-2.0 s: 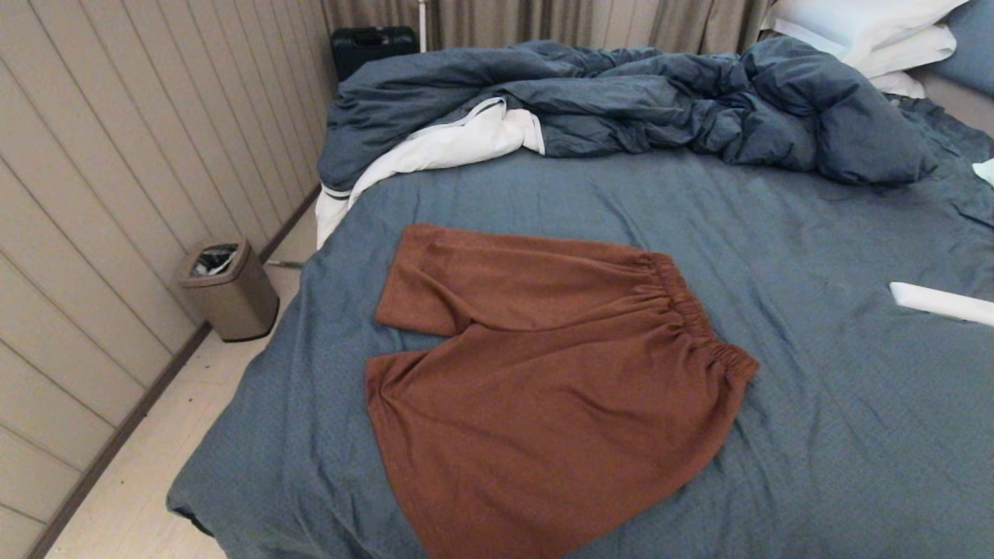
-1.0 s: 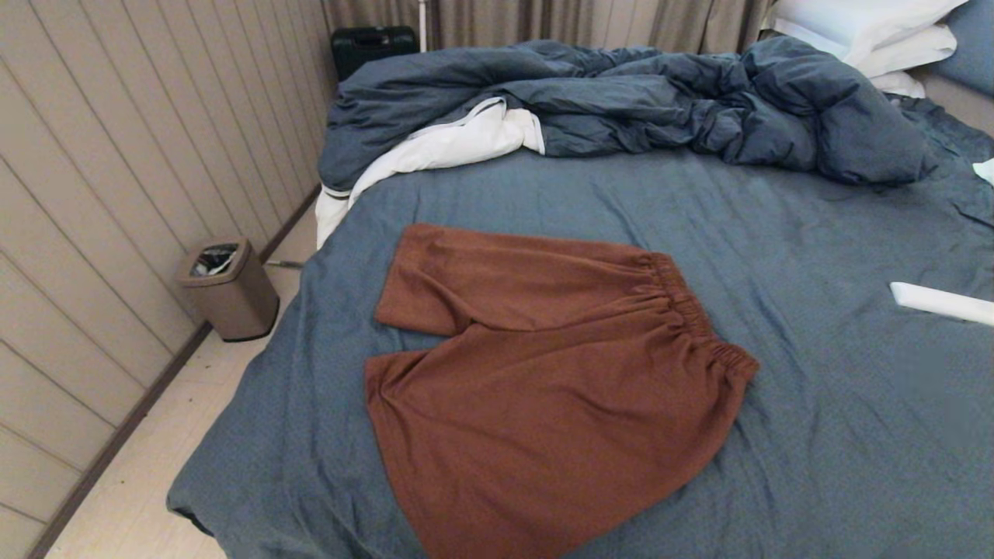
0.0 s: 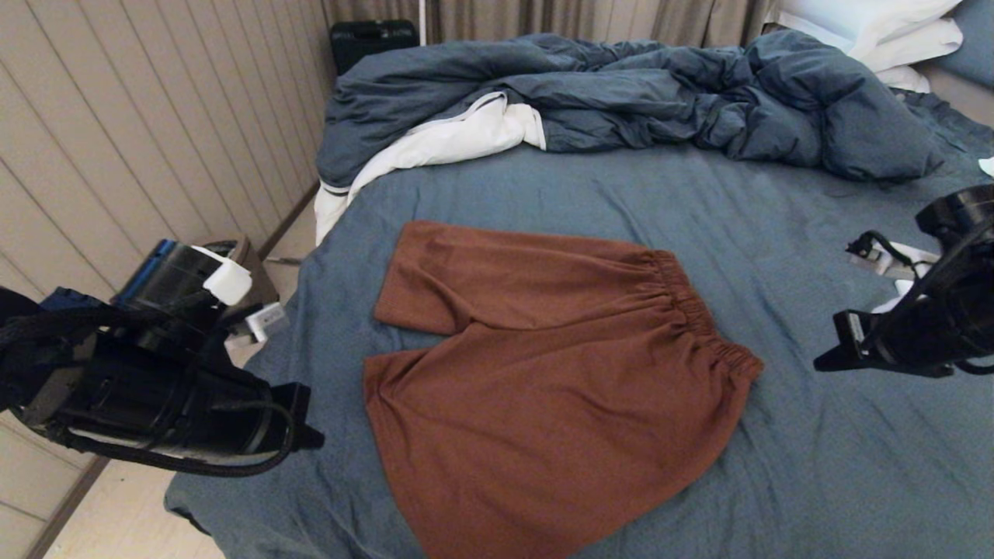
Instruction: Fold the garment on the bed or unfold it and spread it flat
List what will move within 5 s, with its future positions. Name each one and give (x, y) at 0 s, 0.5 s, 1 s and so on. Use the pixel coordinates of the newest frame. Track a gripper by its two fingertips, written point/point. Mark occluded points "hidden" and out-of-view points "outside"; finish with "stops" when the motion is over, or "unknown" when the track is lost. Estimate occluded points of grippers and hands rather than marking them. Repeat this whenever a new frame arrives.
robot's left gripper: (310, 454)/(312, 454) (322, 488)/(323, 488) (324, 487)/(326, 487) (332, 482)/(333, 482) (329, 495)/(331, 494) (319, 525)/(321, 524) (368, 525)/(369, 525) (383, 526)/(385, 526) (396, 517)/(398, 516) (371, 517)/(406, 511) (378, 509)/(439, 494)
robot's right gripper: (818, 372)/(820, 372) (771, 384)/(803, 390) (735, 372)/(786, 380) (694, 366)/(744, 375) (708, 371)/(713, 372) (718, 371)/(723, 372) (723, 369)/(728, 370) (723, 365)/(728, 366) (727, 364)/(733, 365) stops

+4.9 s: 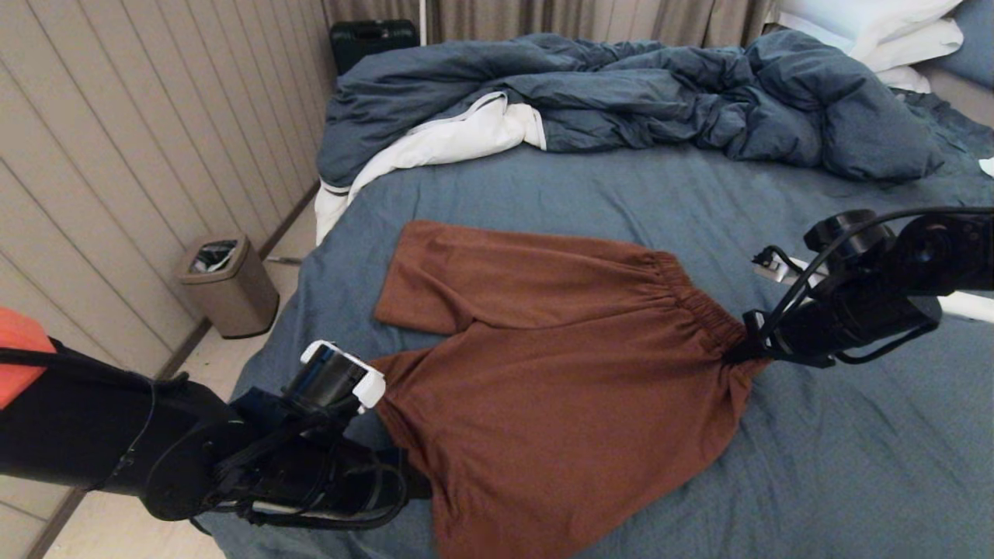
brown shorts: (553, 376) (557, 376) (561, 376) (562, 376) (561, 376) (558, 377) (558, 377) (558, 377) (558, 377) (559, 379) (563, 401)
robot's left gripper: (369, 515)/(426, 502) (396, 504)/(462, 486) (424, 500)/(495, 482) (436, 494)/(506, 477) (432, 497)/(505, 481) (402, 504)/(483, 487) (414, 502)/(494, 484) (428, 497)/(504, 480) (459, 502)/(482, 498) (476, 497)/(478, 497) (430, 546)/(432, 546)
robot's right gripper: (730, 365)/(735, 366) (731, 364)/(736, 365) (730, 366)/(736, 367) (728, 369)/(734, 370) (726, 373)/(731, 374) (725, 376)/(731, 376) (726, 376)/(732, 377) (724, 376)/(729, 377) (723, 377)/(728, 378) (725, 381)/(730, 382) (745, 416)/(750, 416)

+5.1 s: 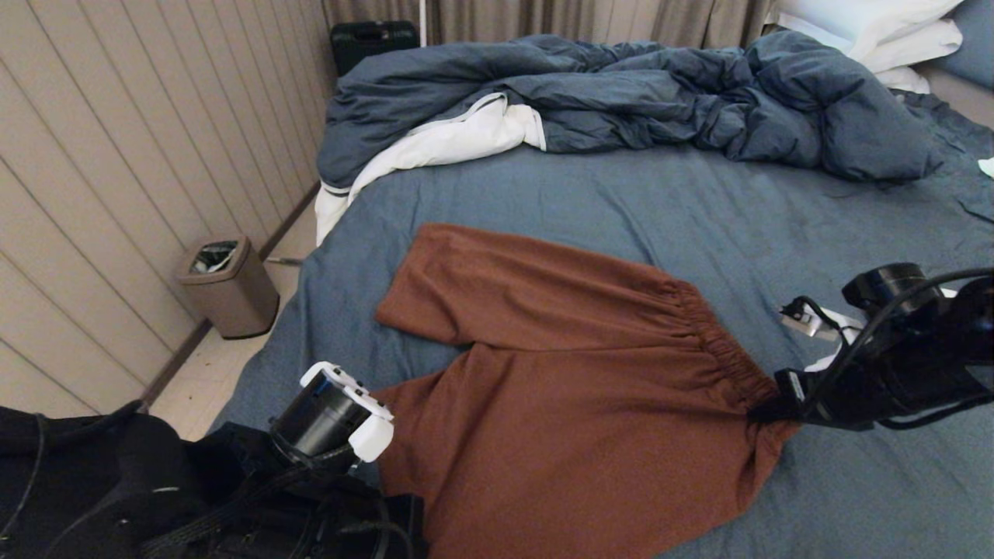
brown shorts: (564, 408) (573, 434) (579, 446) (570, 374) (568, 329) (565, 325) (563, 321) stops
robot's left gripper: (417, 557)/(419, 557) outside outside (364, 351)/(366, 350) (404, 250)/(405, 250) (431, 261)/(432, 261) (420, 270)/(433, 264) (407, 268)/(447, 251) (389, 282)/(441, 261) (377, 282)/(435, 257) (367, 284)/(428, 258)
robot's right gripper: (756, 424)/(762, 425) (792, 463)/(798, 463) (811, 476)/(817, 476) (795, 409)/(801, 410) (775, 367)/(781, 369) (758, 362)/(763, 363) (744, 360)/(749, 362) (742, 349)/(748, 350) (735, 340)/(741, 341) (715, 329)/(747, 339) (723, 298)/(771, 315)

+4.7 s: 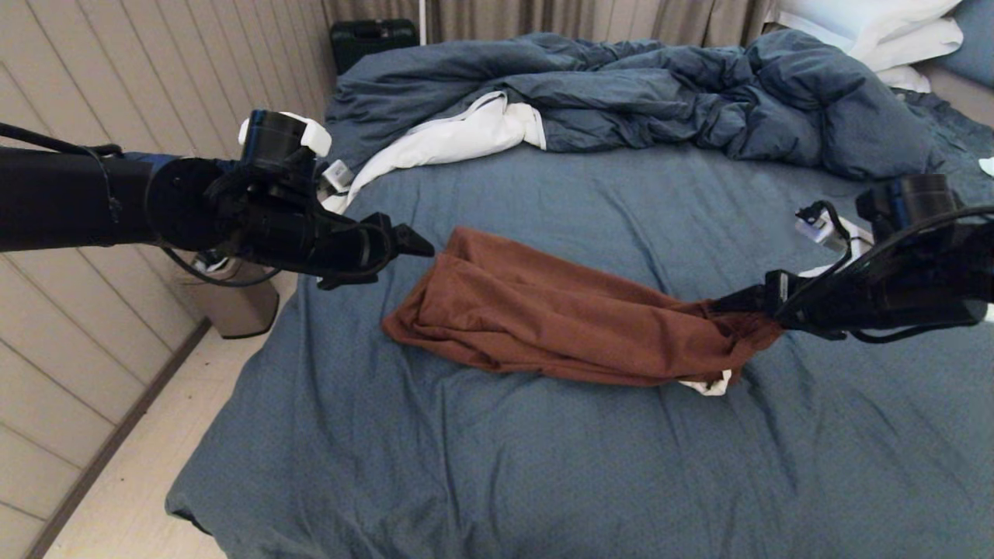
robot's left gripper: (373, 283)/(433, 257) (362, 296)/(416, 275) (410, 342)/(413, 341) (431, 366)/(432, 366) (497, 359)/(498, 359) (503, 347)/(505, 347) (478, 333)/(520, 339) (477, 328)/(532, 336) (491, 328)/(515, 332) (493, 295)/(494, 295) (485, 244)/(486, 244)
robot's right gripper: (713, 313)/(755, 327) (750, 304)/(784, 316) (795, 362)/(797, 362) (791, 378)/(793, 378) (778, 389)/(780, 389) (776, 392)/(778, 393) (777, 393)/(779, 393) (776, 391)/(778, 391) (768, 390)/(770, 390) stops

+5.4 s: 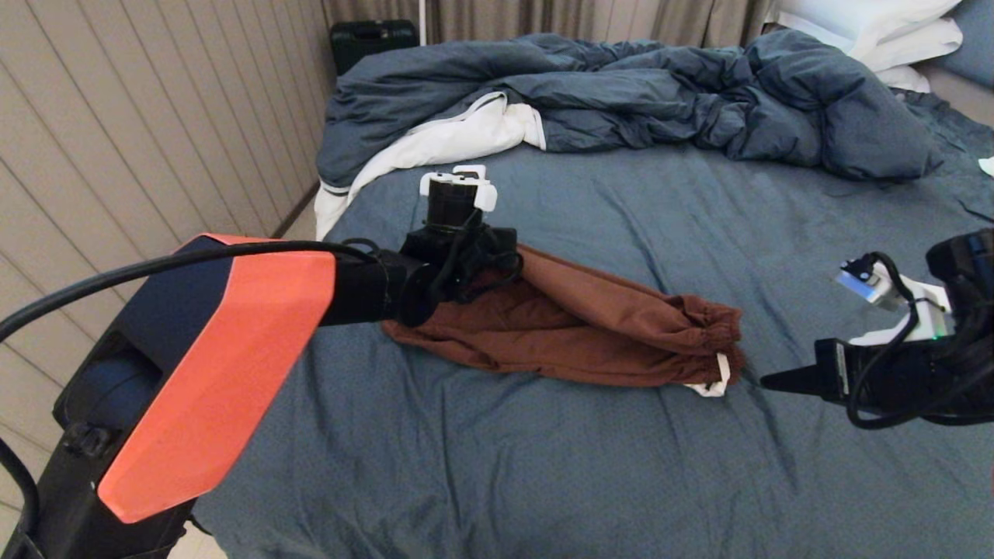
robot's left gripper: (494, 237)/(495, 237) (492, 233)/(493, 234) (481, 231)/(489, 232) (458, 218)/(502, 220) (417, 244)/(477, 247) (318, 324)/(387, 314) (289, 355)/(363, 339) (292, 364)/(365, 348) (295, 367)/(368, 350) stops
robot's right gripper: (765, 390)/(767, 390) (763, 391)/(764, 392) (760, 392)/(762, 392) (761, 391)/(763, 392) (794, 364)/(796, 364) (766, 343)/(802, 358) (706, 351)/(757, 369) (665, 331)/(719, 350) (668, 327)/(691, 334) (679, 312)/(685, 315) (690, 296)/(695, 302)

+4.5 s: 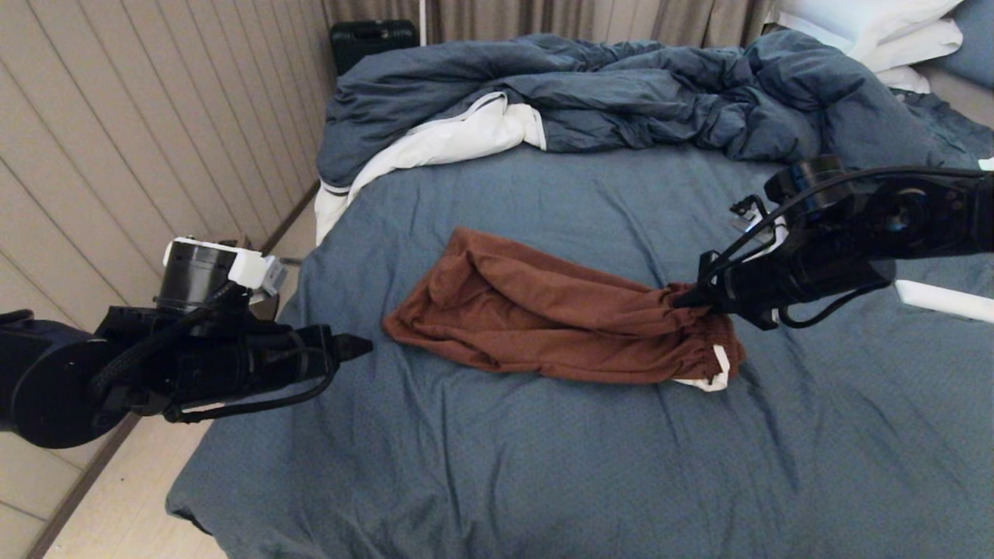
robot's left gripper: (297, 369)/(369, 352) (298, 374)/(370, 357) (300, 377)/(372, 361) (300, 378)/(372, 362) (299, 378)/(371, 362) (295, 381)/(368, 364) (298, 380)/(356, 366) (311, 361)/(313, 360) (310, 363)/(312, 363) stops
robot's right gripper: (679, 310)/(685, 314) (692, 296)/(696, 302) (706, 296)/(710, 302) (698, 276)/(725, 311) (698, 257)/(742, 307) (745, 330)/(785, 351) (801, 364)/(804, 365) (795, 362)/(797, 362) (771, 355)/(774, 356) (736, 338)/(765, 344) (709, 341)/(765, 352)

